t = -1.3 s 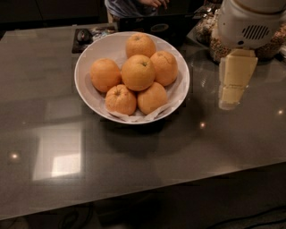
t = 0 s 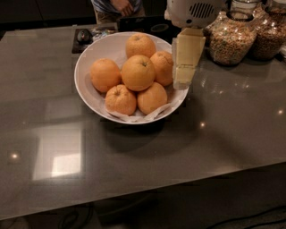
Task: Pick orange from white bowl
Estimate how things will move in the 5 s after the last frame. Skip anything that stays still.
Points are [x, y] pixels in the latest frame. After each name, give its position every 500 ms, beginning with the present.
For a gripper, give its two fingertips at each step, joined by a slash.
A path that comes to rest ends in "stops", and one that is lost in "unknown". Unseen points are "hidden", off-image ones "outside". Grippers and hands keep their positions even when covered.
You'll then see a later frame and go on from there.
robot gripper: [181, 87]/[168, 17] [173, 88]/[164, 20] [168, 90]/[160, 25] [164, 90]/[157, 30] [161, 91]/[155, 33] [158, 91]/[152, 37] [155, 93]/[149, 41] [152, 94]/[146, 46] [150, 92]/[144, 51] [149, 90]/[143, 57] [148, 89]/[143, 59]

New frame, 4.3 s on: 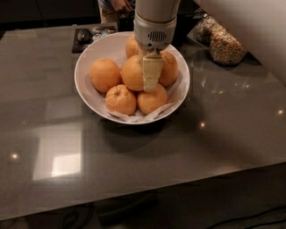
robot gripper: [149, 90]/[143, 56] [148, 89]/[143, 59] [147, 87]/[142, 59] [146, 83]/[141, 60] [146, 80]/[142, 61] [146, 80]/[142, 61] [146, 80]/[142, 60] [150, 89]/[140, 40] [150, 92]/[137, 34] [149, 93]/[133, 36] [148, 94]/[130, 37]

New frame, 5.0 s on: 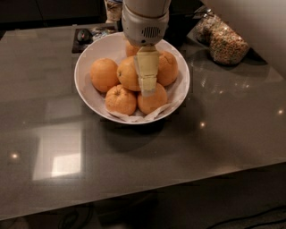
orange: [135, 73] [135, 73] [135, 73] [135, 73] [136, 73] [136, 73] [136, 73] [136, 71] [134, 62] [129, 55] [126, 51]
robot gripper: [148, 94]/[130, 37] [141, 91]/[126, 49] [140, 90]/[127, 55] [141, 91]/[128, 56] [145, 94]/[132, 58] [148, 96]/[136, 59] [150, 97]/[137, 60] [149, 92]/[137, 57] [146, 82]/[135, 47] [144, 78]/[131, 40] [143, 75]/[129, 34]

